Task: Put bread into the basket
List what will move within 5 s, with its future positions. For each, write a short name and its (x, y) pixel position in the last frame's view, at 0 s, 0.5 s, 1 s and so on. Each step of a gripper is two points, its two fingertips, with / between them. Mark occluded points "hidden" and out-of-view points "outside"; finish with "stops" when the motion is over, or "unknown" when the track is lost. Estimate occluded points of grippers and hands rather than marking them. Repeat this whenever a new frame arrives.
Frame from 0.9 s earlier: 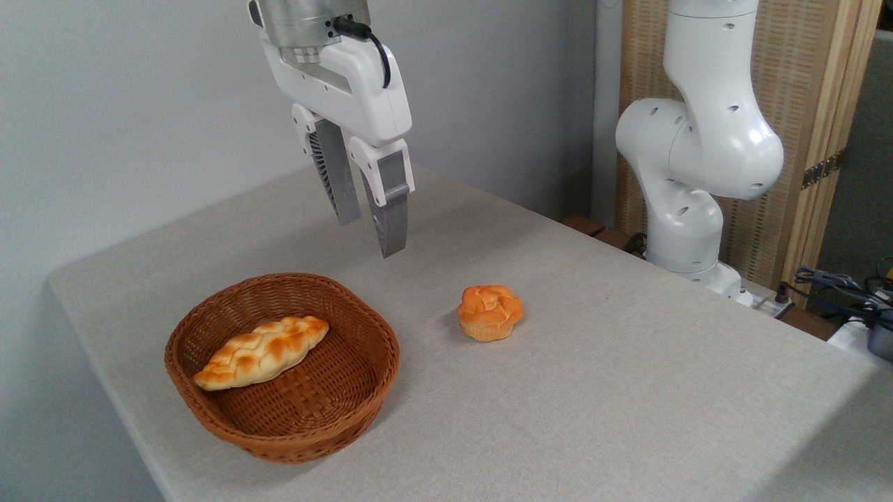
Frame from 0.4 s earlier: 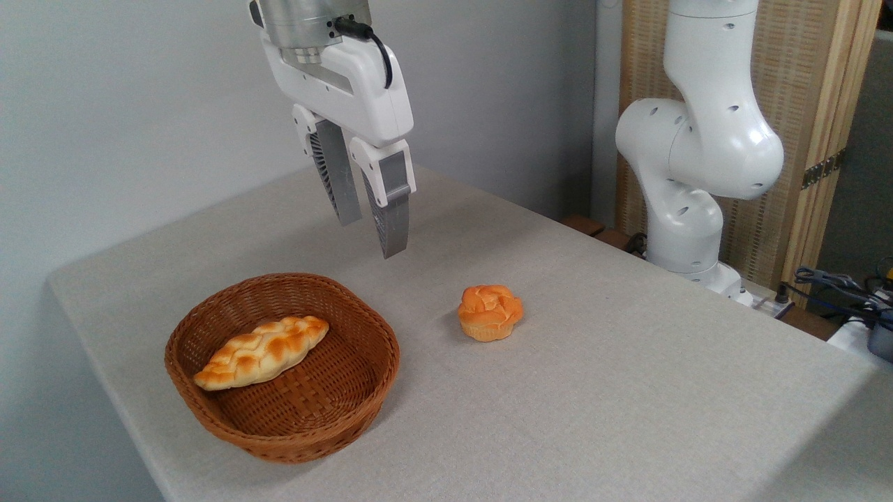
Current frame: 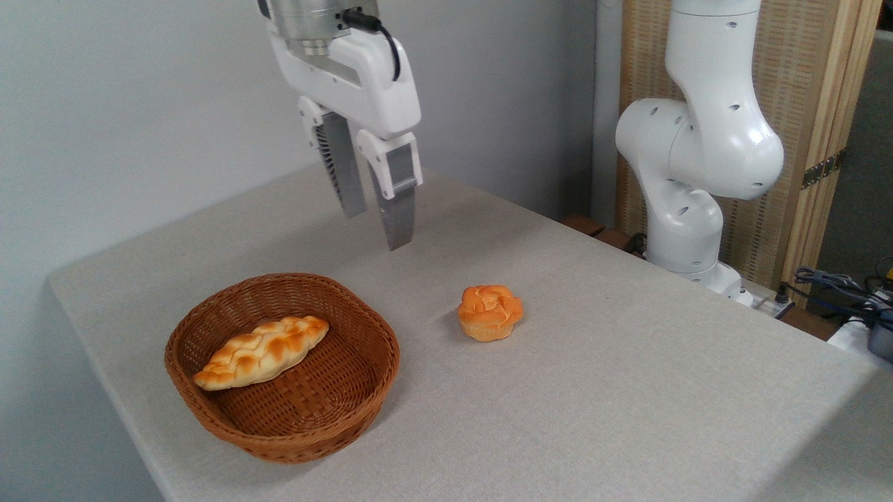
round orange bread roll: (490, 312) (490, 312) (490, 312) (490, 313) (491, 315) (490, 316) (467, 317) (391, 320) (316, 323) (314, 334) (321, 346)
robot gripper: (356, 213)/(400, 245) (424, 239)/(458, 274) (477, 285)/(501, 316) (486, 309)/(508, 336) (489, 314)/(504, 331) (490, 315)/(501, 326) (469, 316)/(475, 324) (395, 317)/(398, 326) (321, 319)/(322, 328) (324, 293)/(339, 310) (336, 263)/(367, 291)

